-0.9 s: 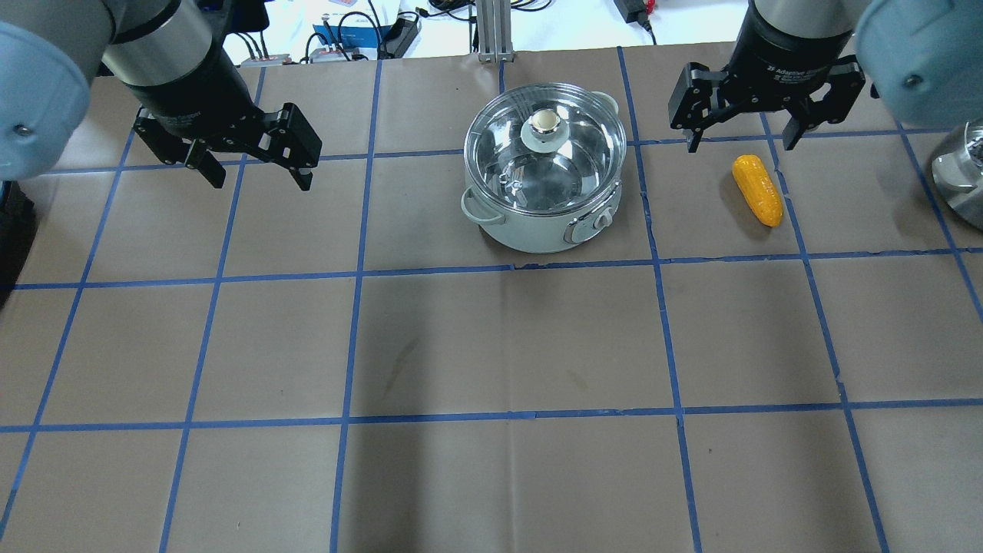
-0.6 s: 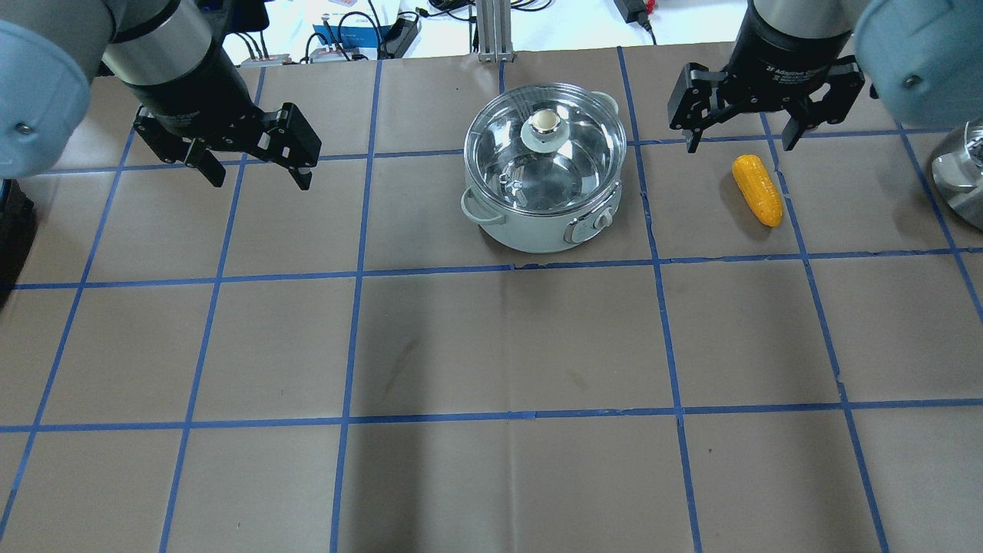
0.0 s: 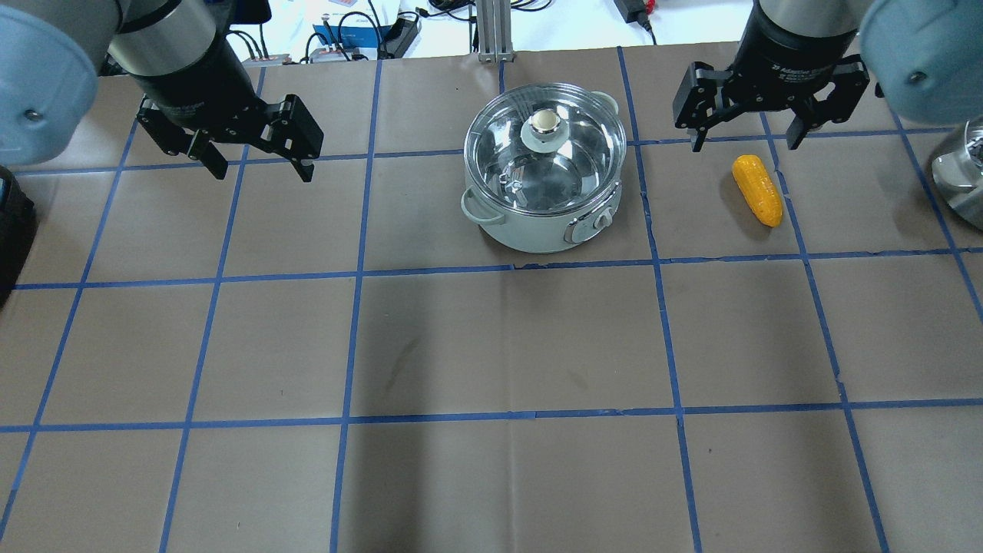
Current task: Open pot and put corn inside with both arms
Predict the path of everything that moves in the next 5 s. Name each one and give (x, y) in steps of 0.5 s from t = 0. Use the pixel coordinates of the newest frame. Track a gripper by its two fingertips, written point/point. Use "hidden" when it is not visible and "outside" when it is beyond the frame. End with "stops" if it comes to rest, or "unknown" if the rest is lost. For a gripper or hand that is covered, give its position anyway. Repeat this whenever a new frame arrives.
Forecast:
glass pot lid: (545, 147) (545, 147) (545, 147) (545, 147) (545, 147) (544, 147) (533, 143) (470, 114) (328, 140) (309, 181) (296, 206)
yellow corn cob: (757, 189) (757, 189) (757, 189) (757, 189) (759, 188) (762, 187) (769, 171) (779, 128) (672, 111) (594, 135) (545, 157)
robot's left gripper: (233, 169)/(312, 171) (327, 147)/(404, 146) (452, 113)/(520, 103) (502, 121)/(563, 107) (511, 126)/(569, 111) (518, 127)/(563, 116) (525, 121)/(557, 113) (452, 87)/(487, 80) (301, 112)/(333, 107) (265, 155)/(293, 153) (254, 177)/(301, 172)
robot's right gripper: (707, 143)/(794, 141) (786, 133)/(871, 128) (787, 133)/(854, 125) (742, 151)/(795, 143) (727, 181)/(773, 172) (743, 185)/(763, 180) (758, 159)/(779, 155) (757, 117)/(782, 113) (648, 97)/(673, 95) (544, 119)/(567, 117) (535, 154)/(557, 152)

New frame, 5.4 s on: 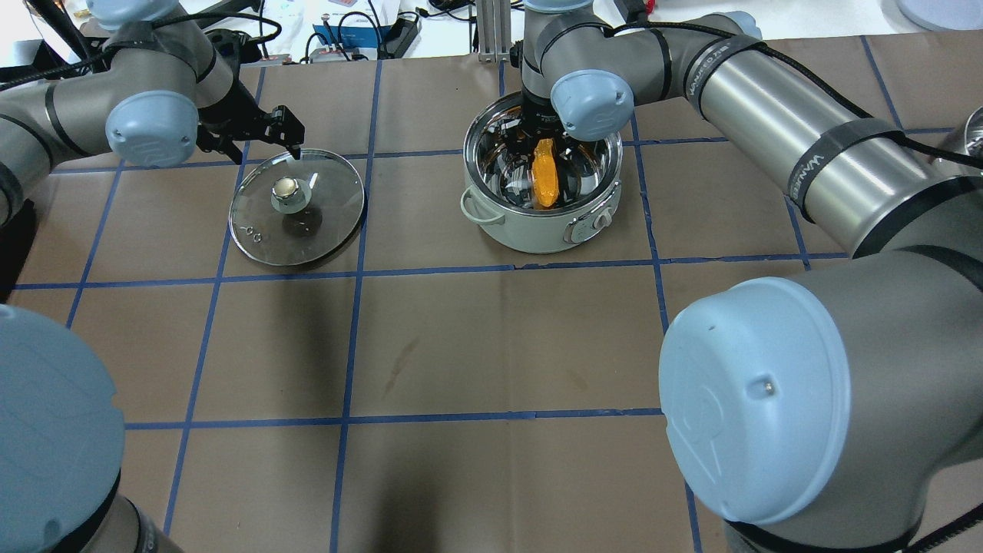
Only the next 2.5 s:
robot's left gripper: (244, 161)/(297, 156) (233, 139)/(299, 139) (225, 147)/(298, 150) (220, 167)/(293, 169) (217, 176)/(291, 178) (217, 177)/(291, 178)
robot's right gripper: (534, 165)/(555, 162) (526, 156)/(569, 153) (541, 121)/(604, 117) (646, 120)/(727, 119) (684, 170)/(770, 169) (688, 173)/(774, 170)

